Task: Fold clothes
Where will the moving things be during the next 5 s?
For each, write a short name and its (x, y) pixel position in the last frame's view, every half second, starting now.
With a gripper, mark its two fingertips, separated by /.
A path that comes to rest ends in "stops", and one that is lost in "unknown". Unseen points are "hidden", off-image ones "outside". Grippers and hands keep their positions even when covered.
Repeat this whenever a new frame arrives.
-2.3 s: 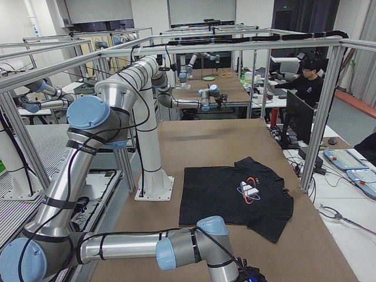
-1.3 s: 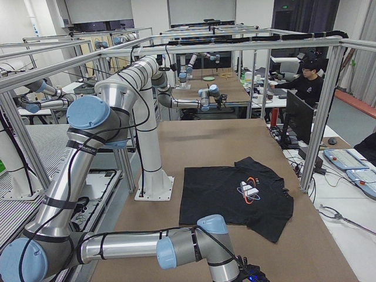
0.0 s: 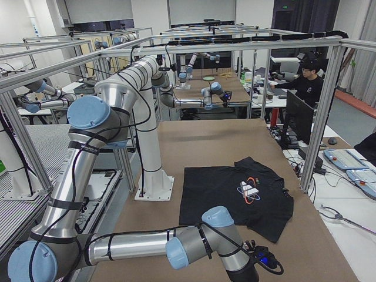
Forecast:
left gripper: outside outside outside (284, 253)/(288, 251) (277, 245)/(281, 243) (273, 241)/(277, 239) stops
right gripper: (224, 108)/(227, 107) (230, 110)/(233, 109) (239, 122)/(242, 122) (247, 137)/(250, 136) (247, 150)/(251, 149) (247, 156)/(251, 156) (248, 156)/(251, 156) (248, 157)/(251, 156) (250, 158)/(252, 157) (252, 159)/(253, 159) (251, 164)/(253, 163)

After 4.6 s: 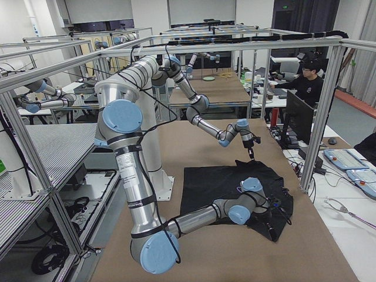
left gripper: (273, 240)/(277, 239) (273, 240)/(276, 239) (272, 240)/(276, 239) (272, 240)/(276, 239) (273, 240)/(277, 239) (274, 242)/(278, 240) (274, 244)/(279, 242) (275, 245)/(280, 244) (275, 238)/(278, 237) (272, 222)/(275, 221) (264, 205)/(267, 204)
right gripper: (252, 160)/(254, 159) (251, 165)/(253, 165) (250, 171)/(252, 170) (249, 175)/(251, 174) (248, 177)/(251, 176) (248, 178)/(251, 177) (248, 178)/(251, 178) (247, 179)/(251, 178) (247, 179)/(251, 178) (248, 177)/(252, 176) (250, 173)/(254, 172)

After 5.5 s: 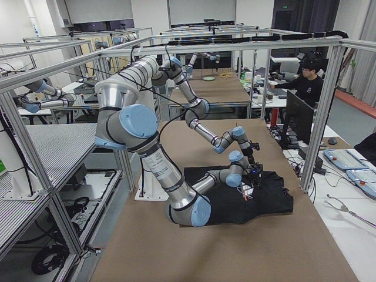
left gripper: (257, 189)/(260, 188) (251, 190)/(256, 189) (244, 190)/(248, 189) (214, 198)/(218, 197) (191, 206)/(195, 205) (182, 211)/(187, 210) (174, 217)/(178, 216) (172, 218)/(177, 217) (172, 218)/(177, 217) (173, 220)/(177, 219) (174, 225)/(179, 224)
right gripper: (252, 169)/(256, 168) (251, 167)/(254, 166) (246, 162)/(249, 161) (223, 158)/(227, 157) (204, 158)/(208, 157) (193, 162)/(197, 161) (183, 166)/(186, 165) stops

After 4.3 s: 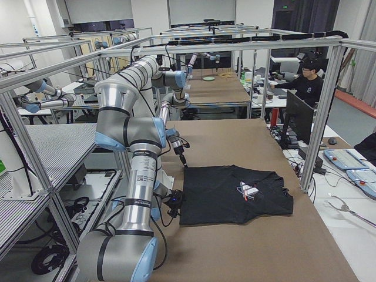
black T-shirt: (234, 194) (234, 194) (234, 194) (234, 194) (234, 194) (236, 194) (241, 193) (246, 191) (230, 189) (212, 186) (205, 186)
left gripper: (172, 218)/(177, 217) (173, 223)/(178, 222) (174, 228)/(179, 227) (175, 232)/(180, 230) (176, 228)/(180, 227) (181, 221)/(183, 221) (193, 206)/(195, 205) (206, 191)/(208, 190) (192, 186)/(194, 186) (174, 184)/(177, 183) (175, 185)/(177, 185)
right gripper: (184, 168)/(188, 167) (184, 168)/(188, 167) (184, 167)/(187, 166) (184, 167)/(187, 166) (184, 167)/(187, 166) (187, 164)/(190, 164) (199, 153)/(202, 152) (211, 142)/(213, 141) (201, 138)/(203, 137) (188, 134)/(190, 134) (189, 134)/(192, 134)

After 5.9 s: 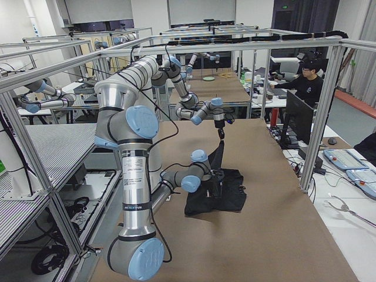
black T-shirt: (215, 187) (216, 188) (217, 189) (217, 190) (217, 190) (217, 190) (217, 190) (218, 189) (218, 187) (219, 186) (230, 185)
left gripper: (212, 196)/(214, 196) (216, 198)/(219, 198) (220, 200)/(224, 199) (224, 202)/(229, 201) (224, 202)/(229, 201) stops
right gripper: (221, 140)/(223, 139) (225, 145)/(228, 144) (229, 149)/(232, 149) (233, 154)/(237, 153) (220, 156)/(224, 156) (205, 157)/(209, 157) (203, 158)/(207, 158) (205, 158)/(208, 158) (208, 156)/(211, 156) (212, 155)/(214, 155) (235, 158)/(237, 157)

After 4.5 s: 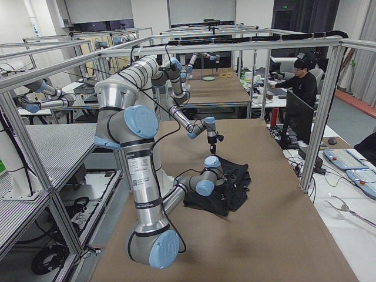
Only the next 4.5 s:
black T-shirt: (219, 186) (230, 185) (242, 184) (244, 184) (245, 184) (246, 184) (245, 184) (244, 184) (241, 186) (235, 188)
left gripper: (222, 200)/(226, 200) (222, 200)/(226, 200) (222, 200)/(226, 200) (219, 201)/(223, 201) (216, 203)/(220, 202) (213, 204)/(218, 203) (211, 205)/(216, 204) (209, 202)/(212, 201) (204, 201)/(206, 200) (196, 203)/(198, 203)
right gripper: (212, 155)/(214, 155) (235, 158)/(238, 157) (259, 161)/(261, 160) (263, 158)/(266, 157) (265, 155)/(268, 154) stops

